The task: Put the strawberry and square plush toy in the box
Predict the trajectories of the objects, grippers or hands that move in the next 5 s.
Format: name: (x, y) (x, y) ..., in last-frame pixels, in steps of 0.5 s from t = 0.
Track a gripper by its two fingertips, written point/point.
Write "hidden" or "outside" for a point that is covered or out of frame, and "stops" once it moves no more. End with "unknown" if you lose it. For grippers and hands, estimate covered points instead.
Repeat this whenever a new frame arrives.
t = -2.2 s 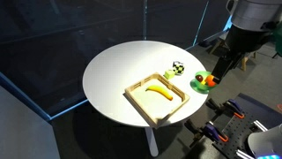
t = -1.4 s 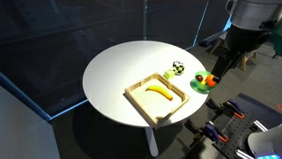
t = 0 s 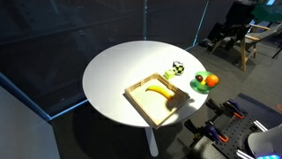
gripper: (226, 50)/(210, 51) (225, 52)/(209, 52) (220, 54)/(204, 54) (217, 57)/(202, 57) (217, 60)/(202, 60) (217, 59)/(202, 60) (219, 63)/(204, 64) (221, 69)/(206, 68) (221, 74)/(206, 73) (220, 78)/(205, 76) (218, 79)/(203, 78)

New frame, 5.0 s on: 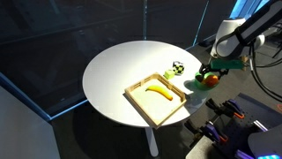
red strawberry: (208, 80) (208, 80) (208, 80) (208, 80) (208, 80) (209, 80) (209, 79) (208, 77) (204, 75) (197, 71) (192, 72)
gripper: (218, 79)/(203, 78) (218, 80)/(203, 80) (218, 81)/(203, 80) (217, 82)/(203, 81) (217, 83)/(203, 82) (214, 84)/(206, 84) (214, 82)/(206, 82) (214, 79)/(205, 79) (209, 73)/(200, 74) (201, 70)/(193, 71) (195, 72)/(187, 73)

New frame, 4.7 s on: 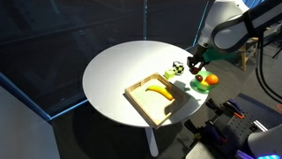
red strawberry: (195, 70) (191, 73) (190, 74) (190, 74) (184, 77) (176, 80) (169, 86) (164, 92) (160, 96) (158, 97) (158, 98)
gripper: (199, 70)/(191, 71) (194, 72)/(187, 74) (194, 72)/(187, 74) (194, 73)/(186, 75) (188, 75)/(181, 78) (180, 78)/(173, 81) (172, 83)/(165, 88) (167, 89)/(161, 93) (163, 93)/(157, 98) (161, 94)/(155, 99) (161, 95)/(155, 99)

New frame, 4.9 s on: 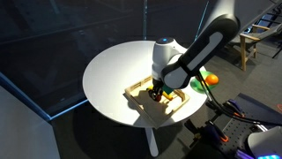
gripper: (161, 95)/(155, 99) (161, 95)/(155, 99) (162, 92)/(153, 100) (162, 91)/(152, 99) (163, 87)/(153, 94) (167, 81)/(156, 89) (173, 77)/(160, 81) (178, 73)/(164, 76) (182, 69)/(169, 71) (186, 68)/(173, 68) (187, 68)/(174, 67)

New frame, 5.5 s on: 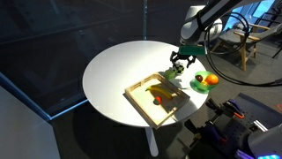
gripper: (187, 68)/(174, 67) (187, 68)/(174, 67) (190, 67)/(177, 66) (190, 67)/(177, 65) (189, 64)/(177, 62) (188, 64)/(176, 62) (187, 64)/(175, 62) (186, 65)/(175, 63) (186, 66)/(175, 64) (182, 66)/(177, 65) (179, 64)/(177, 64)

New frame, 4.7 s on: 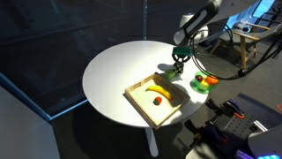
checkered plush cube: (178, 68) (176, 65) (174, 65) (173, 64) (172, 62) (173, 65) (170, 72) (166, 79) (162, 85) (164, 87) (164, 89)
gripper: (181, 66)/(178, 65) (178, 63)/(176, 63) (177, 63)/(175, 63) (177, 61)/(175, 61) (175, 59)/(173, 59) (177, 61)/(175, 62) (176, 68)/(174, 69) (169, 74)/(167, 75) (166, 80)/(164, 81) (167, 83)/(165, 83) (168, 85)/(165, 86)

